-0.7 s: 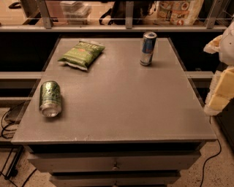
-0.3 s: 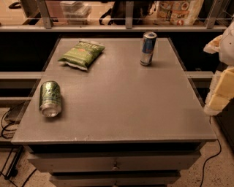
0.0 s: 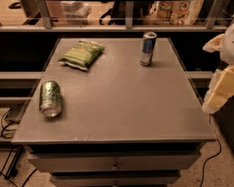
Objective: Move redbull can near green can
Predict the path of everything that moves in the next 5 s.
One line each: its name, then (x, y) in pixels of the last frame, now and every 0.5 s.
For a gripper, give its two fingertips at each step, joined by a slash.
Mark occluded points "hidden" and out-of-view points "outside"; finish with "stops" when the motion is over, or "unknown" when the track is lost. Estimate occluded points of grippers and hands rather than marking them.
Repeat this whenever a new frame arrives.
blue and silver Red Bull can: (148, 49) (148, 49) (148, 49) (148, 49) (148, 49) (148, 49) (148, 49) (148, 49) (146, 49) (141, 49) (134, 49)
robot gripper: (207, 109)/(205, 48) (196, 99)/(203, 45) (184, 86)/(197, 40) (175, 77)/(191, 36) (172, 77)/(189, 37) (157, 73)/(174, 39) (148, 68)/(167, 38) (141, 62)/(162, 37) (138, 53)/(153, 36) (135, 47)/(145, 36) (128, 48)/(137, 35)

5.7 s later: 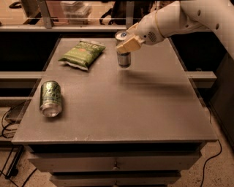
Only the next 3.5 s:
blue and silver Red Bull can: (123, 49) (113, 51) (103, 53) (91, 56) (71, 61) (63, 72) (62, 80) (64, 85)
green soda can: (50, 99) (50, 99) (50, 99) (50, 99) (50, 99) (47, 100) (41, 101) (36, 102)
robot gripper: (118, 49)/(126, 34) (109, 51)/(116, 35) (99, 54)/(105, 36) (86, 57)/(91, 38) (66, 64)/(69, 42) (58, 74)/(60, 53) (62, 87)/(61, 57) (69, 97)/(64, 58)

